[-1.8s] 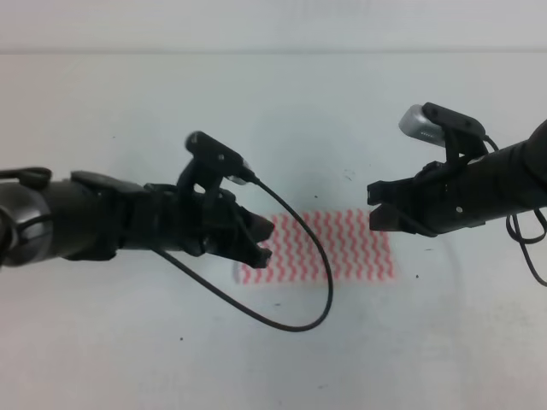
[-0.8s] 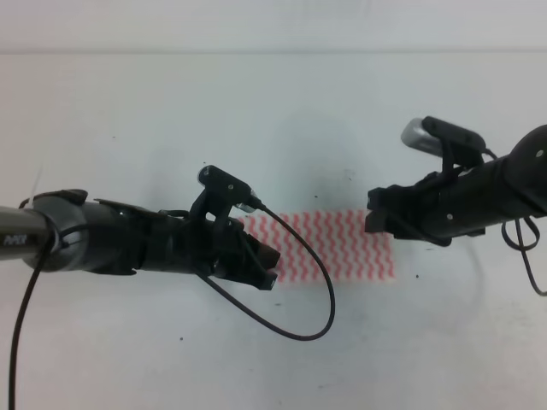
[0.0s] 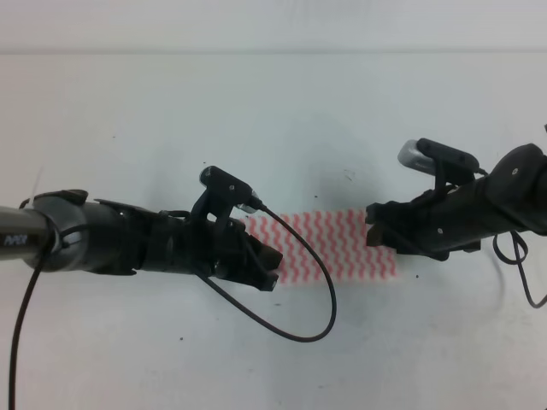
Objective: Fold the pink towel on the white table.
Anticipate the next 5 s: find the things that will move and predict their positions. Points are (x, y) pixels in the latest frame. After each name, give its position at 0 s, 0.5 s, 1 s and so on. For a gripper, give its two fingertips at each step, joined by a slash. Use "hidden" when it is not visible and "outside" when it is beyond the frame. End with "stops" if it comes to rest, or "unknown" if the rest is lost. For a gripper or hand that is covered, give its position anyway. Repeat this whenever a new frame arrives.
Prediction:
pink zigzag towel: (316, 247) (316, 247) (315, 245) (313, 243) (303, 245) (291, 247) stops
robot's left gripper: (279, 259)/(279, 259) (279, 259)/(279, 259) (279, 259)/(279, 259) (279, 259)/(279, 259) (281, 260)/(281, 260) (284, 251)/(284, 251) (267, 246)/(267, 246) (275, 269)/(275, 269) (270, 271)/(270, 271) (257, 256)/(257, 256) (259, 259)/(259, 259)
robot's right gripper: (379, 244)/(384, 246) (375, 257)/(379, 259) (373, 269)/(375, 270) (367, 243)/(367, 243) (346, 222)/(346, 222) (318, 225)/(318, 225) (316, 226)/(316, 226) (316, 226)/(316, 226) (316, 225)/(316, 225) (316, 225)/(316, 225) (304, 223)/(304, 223)

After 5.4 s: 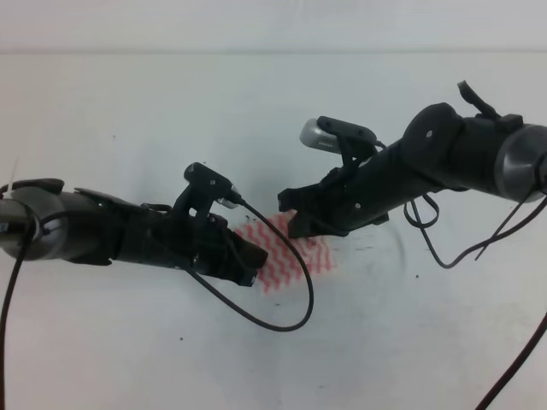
robot's left gripper: (261, 260)/(261, 260) (262, 261)/(262, 261) (264, 261)/(264, 261) (263, 260)/(263, 260) (244, 232)/(244, 232) (207, 190)/(207, 190) (211, 192)/(211, 192) (212, 193)/(212, 193) (220, 195)/(220, 195) (268, 222)/(268, 222) (267, 253)/(267, 253)
robot's right gripper: (291, 230)/(291, 230) (276, 239)/(276, 239) (281, 252)/(281, 252) (275, 255)/(276, 255) (263, 244)/(265, 244) (285, 246)/(286, 246) (289, 256)/(290, 256) (275, 275)/(276, 275) (278, 273)/(278, 273) (315, 229)/(315, 229) (319, 224)/(319, 224)

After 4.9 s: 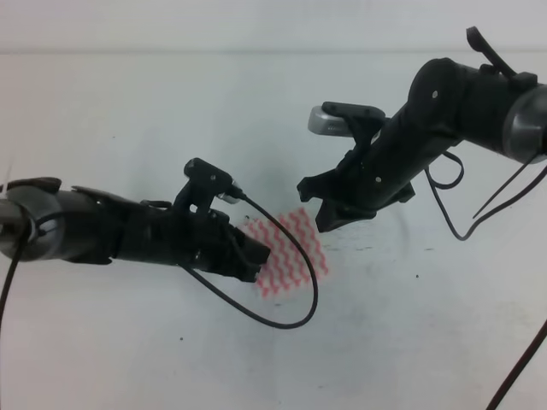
pink zigzag towel: (284, 254) (284, 254) (284, 254) (285, 254) (285, 254) (285, 254) (289, 258) (292, 261) stops
robot's left gripper: (270, 252)/(270, 252) (268, 249)/(268, 249) (272, 275)/(272, 275) (269, 236)/(269, 236) (262, 225)/(262, 225) (292, 216)/(292, 216) (304, 244)/(304, 244) (314, 250)/(314, 250) (321, 260)/(321, 260) (321, 269)/(321, 269) (328, 270)/(328, 270)
robot's right gripper: (319, 224)/(319, 224) (319, 223)/(319, 223) (318, 222)/(318, 222) (318, 219)/(318, 219) (319, 215)/(319, 215) (348, 190)/(348, 190) (358, 184)/(358, 184) (358, 186)/(358, 186) stops

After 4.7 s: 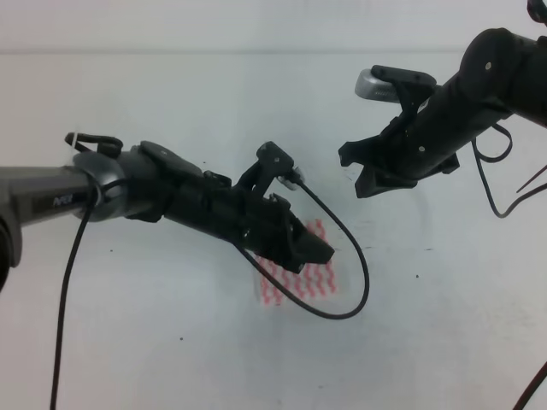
pink zigzag towel: (293, 262) (293, 262) (293, 263) (296, 264) (298, 263) (301, 263) stops
robot's left gripper: (325, 264)/(325, 264) (329, 271)/(329, 271) (319, 227)/(319, 227) (324, 237)/(324, 237) (331, 228)/(331, 228) (321, 260)/(321, 260) (324, 262)/(324, 262) (326, 221)/(326, 221) (267, 164)/(267, 164) (132, 195)/(132, 195) (2, 304)/(2, 304)
robot's right gripper: (359, 190)/(359, 190) (358, 189)/(359, 189) (358, 190)/(358, 190) (358, 189)/(359, 189) (359, 188)/(359, 188) (359, 189)/(359, 189) (359, 188)/(359, 188) (370, 161)/(370, 161) (427, 127)/(427, 127) (516, 181)/(517, 181) outside

